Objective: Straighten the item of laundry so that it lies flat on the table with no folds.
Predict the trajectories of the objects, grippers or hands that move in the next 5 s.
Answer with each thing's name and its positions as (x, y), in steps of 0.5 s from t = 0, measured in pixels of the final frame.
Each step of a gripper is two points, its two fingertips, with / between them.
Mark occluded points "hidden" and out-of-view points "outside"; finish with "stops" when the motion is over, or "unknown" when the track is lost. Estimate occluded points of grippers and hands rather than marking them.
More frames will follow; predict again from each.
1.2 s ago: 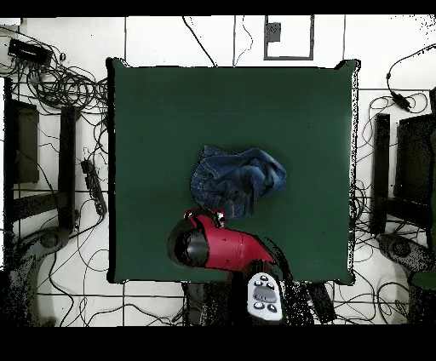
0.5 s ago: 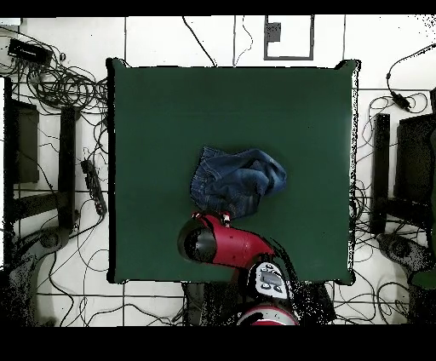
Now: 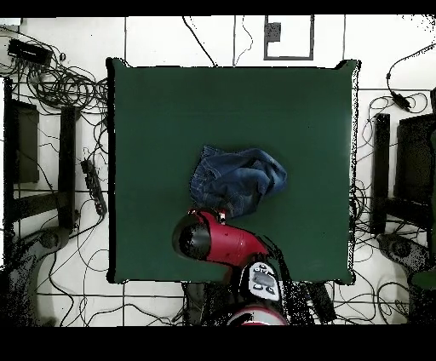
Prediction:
robot gripper: (206, 209)/(217, 211) (187, 210)/(200, 213) (187, 202)/(201, 206) (199, 190)/(213, 194) (208, 181)/(221, 186) (215, 174)/(228, 179) (214, 171)/(227, 175) (208, 169)/(222, 173) (202, 177)/(213, 180) (206, 181)/(213, 184) (227, 175)/(233, 179)

